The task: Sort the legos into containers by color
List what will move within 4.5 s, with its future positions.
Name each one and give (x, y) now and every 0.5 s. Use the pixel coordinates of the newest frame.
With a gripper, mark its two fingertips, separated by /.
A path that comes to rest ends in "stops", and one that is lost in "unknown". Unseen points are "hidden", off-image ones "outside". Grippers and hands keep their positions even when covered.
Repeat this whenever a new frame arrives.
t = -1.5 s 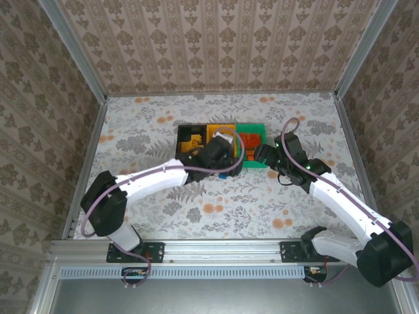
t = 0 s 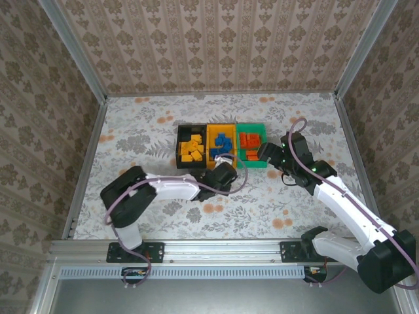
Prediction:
robot's left gripper: (220, 179)/(226, 181) (223, 144)/(230, 146) (217, 142)/(235, 145) (184, 133)/(209, 137) (110, 154)/(135, 149) (120, 150)/(143, 148) stops
robot's right gripper: (263, 150)/(281, 159) (263, 151)/(281, 160) (263, 151)/(282, 161) (266, 149)/(288, 159) (271, 151)/(293, 162) (276, 155)/(300, 163) (292, 149)/(316, 154) (283, 146)/(305, 147) (281, 144)/(304, 144) (281, 144)/(304, 144)

